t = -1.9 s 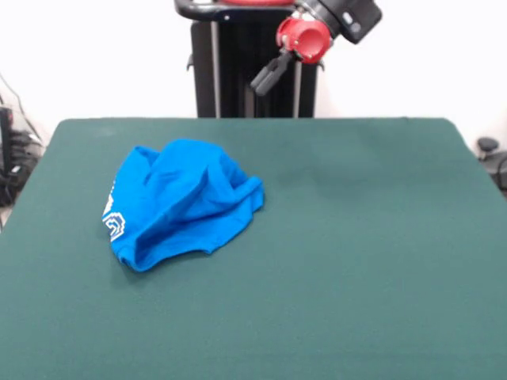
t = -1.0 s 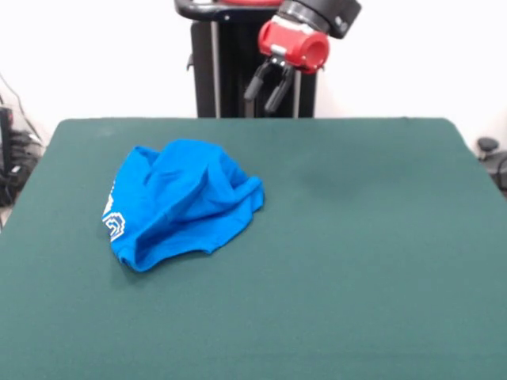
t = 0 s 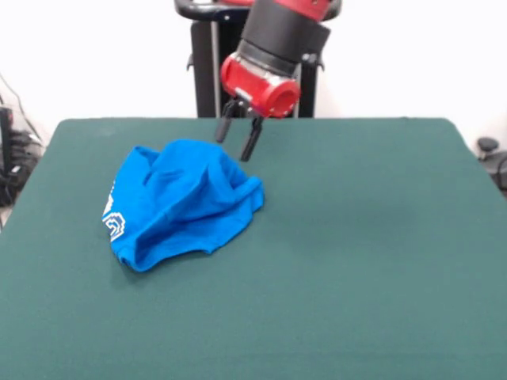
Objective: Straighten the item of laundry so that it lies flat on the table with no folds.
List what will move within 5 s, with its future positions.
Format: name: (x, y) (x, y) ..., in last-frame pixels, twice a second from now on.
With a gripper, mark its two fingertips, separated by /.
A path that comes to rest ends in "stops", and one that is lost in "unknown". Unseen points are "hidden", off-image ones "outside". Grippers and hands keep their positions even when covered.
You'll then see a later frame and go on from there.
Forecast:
gripper: (238, 160)/(221, 145) (223, 177)/(204, 161) (222, 202)/(203, 186) (221, 203)/(202, 187) (204, 189)/(183, 173) (200, 185)/(178, 170) (200, 194)/(179, 179) (204, 211)/(183, 197) (200, 213)/(179, 199) (202, 208)/(179, 194) (209, 205)/(186, 192)

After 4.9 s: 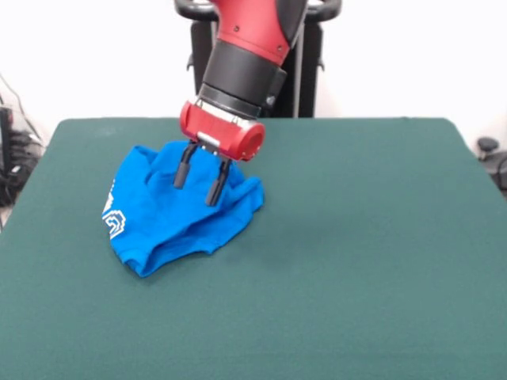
gripper: (206, 204)/(182, 191) (226, 215)/(203, 202) (241, 226)/(219, 213) (235, 223)/(214, 209) (227, 218)/(205, 203) (217, 214)/(196, 199) (212, 210)/(191, 195) (213, 207)/(191, 192) (213, 198)/(189, 182) (215, 200)/(192, 184) (214, 211)/(193, 195)

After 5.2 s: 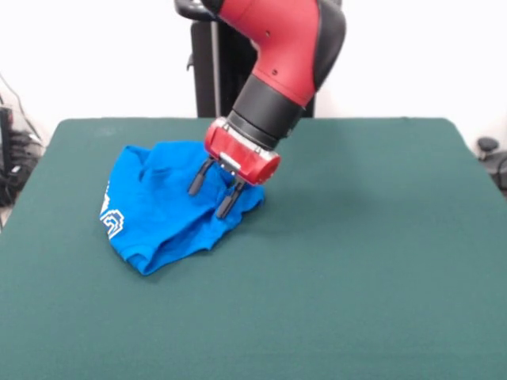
blue printed T-shirt: (175, 203) (177, 203) (177, 203) (177, 204) (177, 204) (177, 204) (178, 204) (179, 204) (180, 203) (181, 204) (181, 194)
gripper: (217, 216)/(197, 200) (218, 222)/(198, 205) (216, 222)/(196, 205) (210, 215)/(190, 198) (196, 198)/(176, 181) (195, 198)/(175, 182) (202, 208)/(182, 191) (212, 217)/(192, 201) (203, 213)/(195, 205) (199, 203)/(199, 203) (196, 169)/(196, 169)

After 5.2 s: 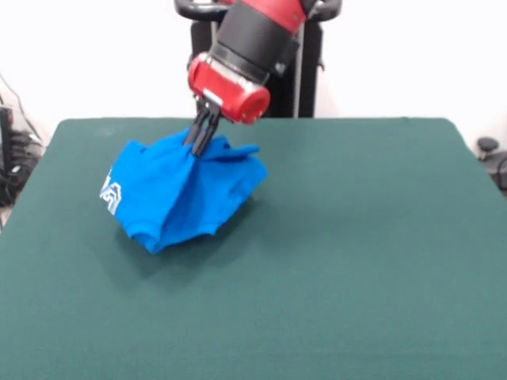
blue printed T-shirt: (181, 187) (207, 163) (237, 147) (242, 131) (257, 135) (270, 136) (281, 118) (295, 93) (261, 83) (202, 70) (167, 49)
gripper: (193, 156)/(193, 156) (212, 123)/(212, 123) (238, 105)/(238, 105) (241, 82)/(241, 82) (262, 89)/(262, 89) (276, 92)/(276, 92) (289, 67)/(289, 67) (308, 38)/(308, 38) (271, 31)/(271, 31) outside outside

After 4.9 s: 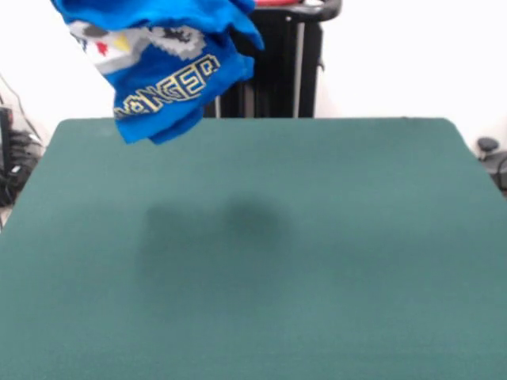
blue printed T-shirt: (162, 44) (188, 66) (194, 89) (201, 102) (207, 118) (209, 143) (208, 204) stops
gripper: outside outside (202, 20)/(202, 20) (216, 34)/(216, 34) (220, 54)/(220, 54) (226, 68)/(226, 72) (258, 79)/(258, 93) (248, 35)/(247, 44) (173, 100)/(173, 91) (179, 153)/(177, 139) (255, 153)/(246, 144)

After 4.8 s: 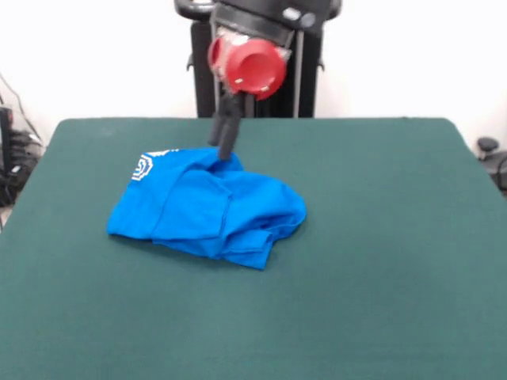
gripper: (219, 159)/(213, 147) (314, 147)/(299, 138) (388, 158)/(371, 150) (336, 162)/(322, 154) (223, 152)/(205, 143) (208, 157)/(182, 147) (265, 178)/(234, 169) (281, 198)/(252, 189) (257, 194)/(232, 184) (238, 193)/(214, 181) (234, 203)/(212, 191)

